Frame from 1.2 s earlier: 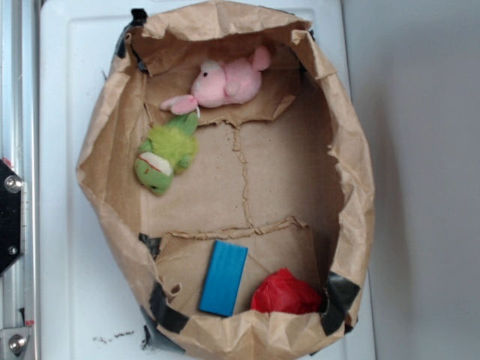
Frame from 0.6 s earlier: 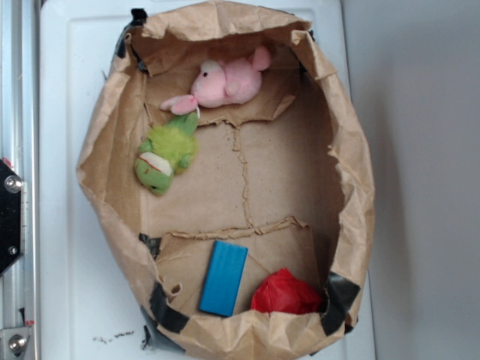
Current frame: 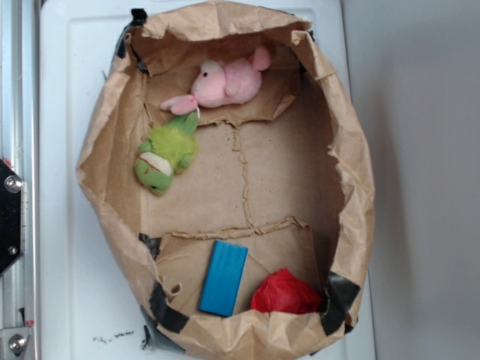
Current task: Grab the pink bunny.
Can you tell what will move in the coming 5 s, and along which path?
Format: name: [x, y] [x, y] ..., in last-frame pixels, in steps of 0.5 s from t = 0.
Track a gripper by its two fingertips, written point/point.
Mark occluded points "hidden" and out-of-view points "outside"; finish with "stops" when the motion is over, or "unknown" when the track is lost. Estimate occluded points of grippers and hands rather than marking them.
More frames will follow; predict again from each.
pink plush bunny: [223, 83] [223, 83] [223, 83] [223, 83] [223, 83] [223, 83] [224, 84] [225, 86] [226, 88] [227, 94] [228, 100]
black robot gripper: outside outside outside [230, 201]/[215, 103] [225, 194]/[209, 100] [219, 186]/[201, 95] [223, 169]/[206, 84] [230, 149]/[213, 72] [237, 129]/[221, 59] [239, 121]/[227, 66] [240, 120]/[231, 82]

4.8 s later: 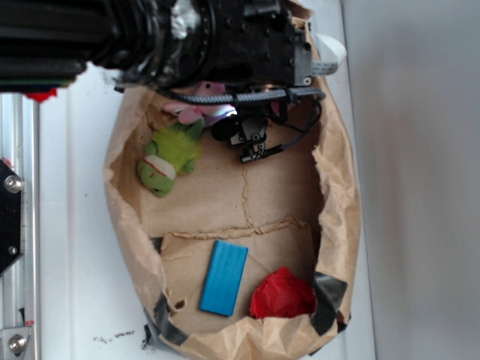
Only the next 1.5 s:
pink plush bunny: [227, 99] [228, 106] [222, 126] [216, 147]
black robot gripper: [239, 121]/[230, 78] [239, 122]/[231, 90] [234, 143]/[225, 107] [229, 164]/[219, 125]

